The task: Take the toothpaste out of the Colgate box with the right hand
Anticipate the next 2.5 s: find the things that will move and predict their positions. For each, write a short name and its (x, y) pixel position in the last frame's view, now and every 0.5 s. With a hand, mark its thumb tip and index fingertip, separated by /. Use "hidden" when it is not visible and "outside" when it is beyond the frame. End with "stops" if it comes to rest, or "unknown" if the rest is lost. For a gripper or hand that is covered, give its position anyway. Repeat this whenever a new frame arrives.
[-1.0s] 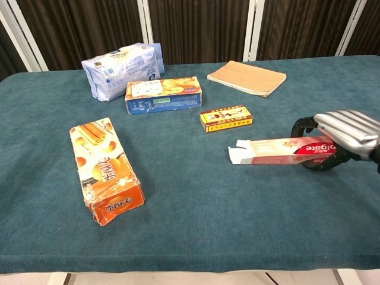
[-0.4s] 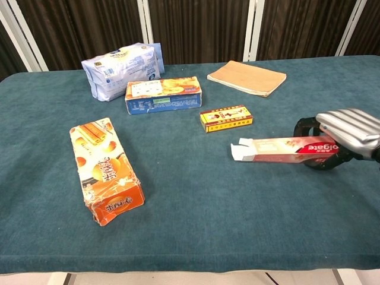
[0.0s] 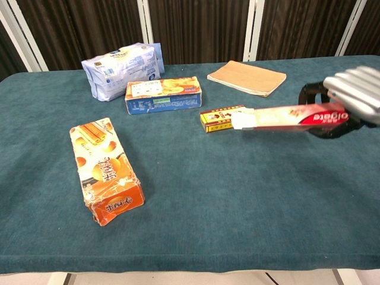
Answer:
pink and red Colgate box: (296, 118) (299, 107) (300, 103) (324, 72) (318, 116) (303, 179)
pink toothpaste tube: hidden hidden (250, 144) (253, 153) stops
right robot hand: (311, 131)/(302, 104) (323, 111)/(300, 88) (328, 97)/(299, 79) (351, 77)/(327, 46) (340, 126)/(319, 97) (323, 186)/(300, 160)

